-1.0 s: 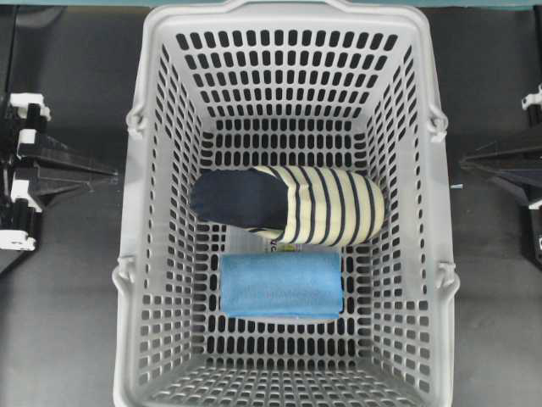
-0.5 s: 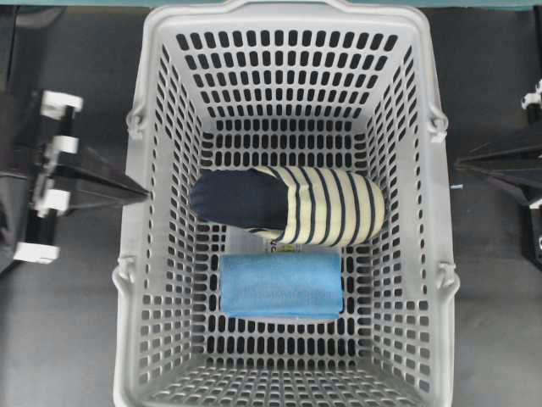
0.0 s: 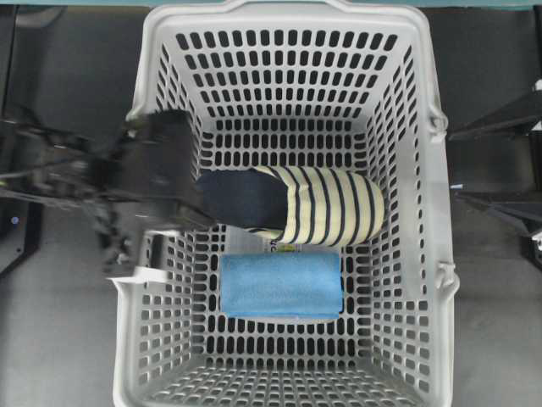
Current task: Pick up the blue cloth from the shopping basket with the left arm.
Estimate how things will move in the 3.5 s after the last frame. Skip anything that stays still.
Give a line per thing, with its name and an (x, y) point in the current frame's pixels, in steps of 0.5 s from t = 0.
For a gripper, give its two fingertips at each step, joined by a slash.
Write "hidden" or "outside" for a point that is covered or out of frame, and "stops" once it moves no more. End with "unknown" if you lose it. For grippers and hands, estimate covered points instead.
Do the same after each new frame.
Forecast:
blue cloth: (281, 285) (281, 285) (281, 285) (282, 284) (290, 279) (286, 268) (283, 268) (257, 256)
robot's left gripper: (234, 215)/(233, 225) (305, 231)/(299, 297) (293, 258)/(290, 318) (286, 275)/(285, 298) (311, 271)/(309, 286) (292, 249)/(290, 265) (291, 249)/(289, 265) (264, 237)/(262, 253)

